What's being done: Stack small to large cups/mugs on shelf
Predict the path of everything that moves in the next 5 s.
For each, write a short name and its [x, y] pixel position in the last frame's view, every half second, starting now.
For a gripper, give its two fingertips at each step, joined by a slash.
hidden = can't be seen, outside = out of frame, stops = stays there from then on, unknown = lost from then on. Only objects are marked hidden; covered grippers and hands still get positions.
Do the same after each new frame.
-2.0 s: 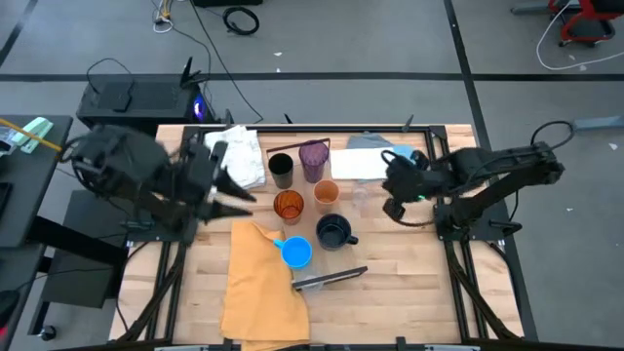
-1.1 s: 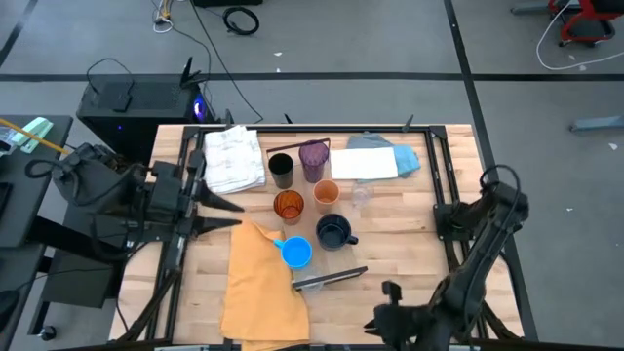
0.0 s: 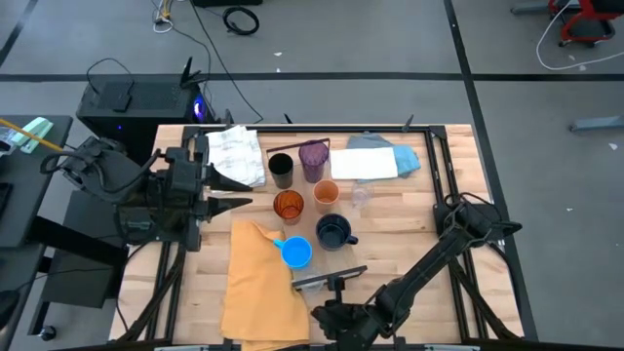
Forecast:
wide clear plastic cup: [310, 282] [310, 280] [310, 278] [310, 278] [310, 276] [308, 273] [308, 269] stops
robot's left gripper: [252, 190]/[252, 200] [252, 190]/[252, 200] [252, 191]/[252, 200] [252, 191]/[252, 200] [252, 191]/[252, 200] [252, 191]/[252, 200] [252, 192]/[252, 200] [252, 193]/[251, 201] [252, 193]/[251, 202] [258, 193]/[258, 204] [258, 171]/[260, 182]
robot's right gripper: [312, 313]/[312, 312] [312, 308]/[312, 307] [312, 300]/[312, 300] [313, 305]/[313, 305] [316, 298]/[316, 298] [312, 287]/[312, 287] [311, 285]/[311, 285] [316, 294]/[316, 294] [349, 277]/[349, 276] [365, 191]/[369, 183] [392, 179]/[397, 176]

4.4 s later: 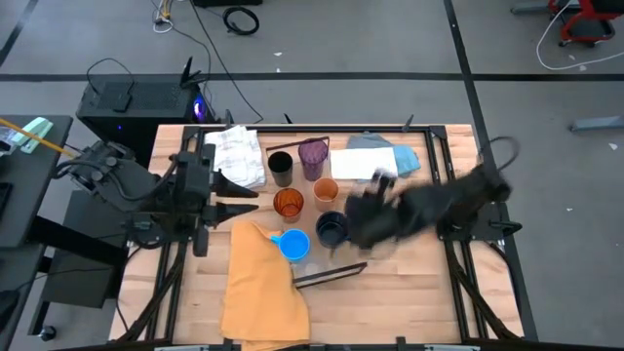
small clear plastic cup: [362, 196] [362, 196] [362, 196] [362, 196] [362, 196] [362, 195] [362, 193] [369, 191] [360, 225] [354, 246] [353, 251]
robot's left gripper: [258, 195]/[258, 206] [258, 176]/[259, 186] [260, 156]/[262, 166] [258, 144]/[262, 153] [259, 143]/[262, 152] [259, 143]/[262, 152] [258, 143]/[262, 152] [258, 143]/[261, 152] [258, 133]/[262, 142] [258, 130]/[262, 139] [254, 128]/[258, 137]
robot's right gripper: [352, 213]/[355, 205] [402, 175]/[408, 172] [371, 187]/[380, 181] [369, 188]/[378, 182] [366, 186]/[375, 180] [365, 187]/[372, 182] [368, 184]/[369, 184] [381, 177]/[381, 177] [377, 216]/[377, 216] [368, 235]/[368, 235] [369, 240]/[369, 240]

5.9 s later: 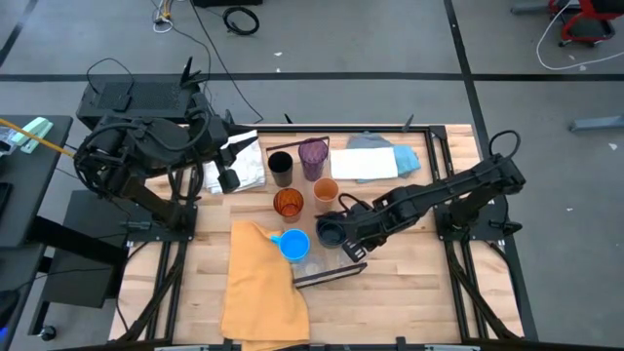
robot's left gripper: [254, 128]/[257, 137] [254, 128]/[257, 137] [254, 128]/[257, 137] [254, 128]/[257, 137] [254, 129]/[257, 137] [254, 129]/[258, 137] [255, 127]/[258, 136] [262, 119]/[266, 128] [264, 113]/[269, 122] [276, 101]/[281, 110] [277, 97]/[282, 106]
robot's right gripper: [363, 246]/[363, 246] [361, 247]/[361, 247] [354, 248]/[354, 247] [351, 249]/[354, 247] [351, 251]/[355, 247] [361, 244]/[365, 239] [364, 182]/[367, 178] [372, 165]/[371, 162] [393, 159]/[393, 158] [416, 152]/[416, 151] [407, 164]/[407, 163]

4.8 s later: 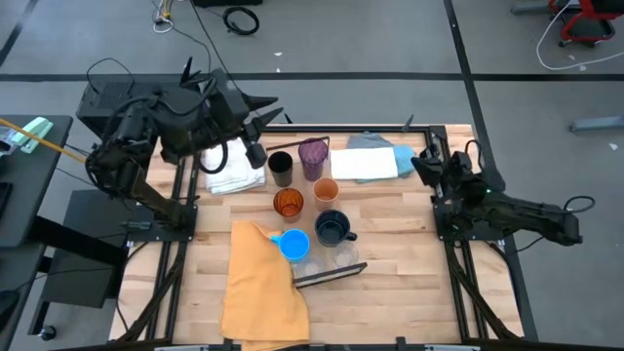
robot's left gripper: [277, 100]/[282, 109] [276, 92]/[282, 101] [277, 91]/[282, 100] [279, 92]/[284, 102] [279, 92]/[284, 102] [278, 91]/[283, 100] [278, 90]/[283, 99] [278, 89]/[284, 98] [290, 89]/[294, 99] [114, 78]/[116, 87] [158, 75]/[158, 79]
robot's right gripper: [412, 157]/[412, 157] [401, 173]/[401, 172] [384, 190]/[384, 190] [385, 189]/[385, 188] [412, 170]/[412, 170] [398, 178]/[398, 178] [390, 188]/[390, 188] [390, 202]/[390, 202] stops

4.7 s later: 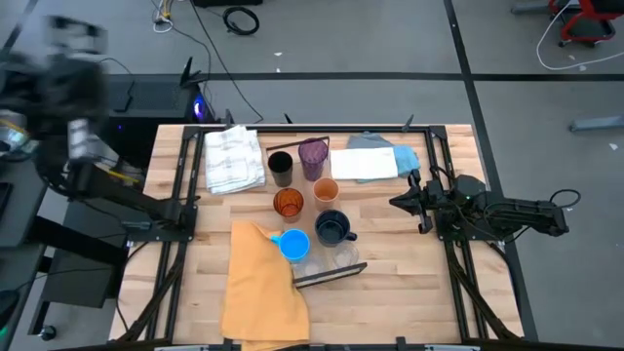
robot's left gripper: [87, 74]/[88, 76] [180, 107]/[180, 108] [167, 144]/[167, 144] [137, 153]/[138, 155] [190, 172]/[190, 172] [238, 189]/[238, 189] [244, 201]/[244, 201] stops

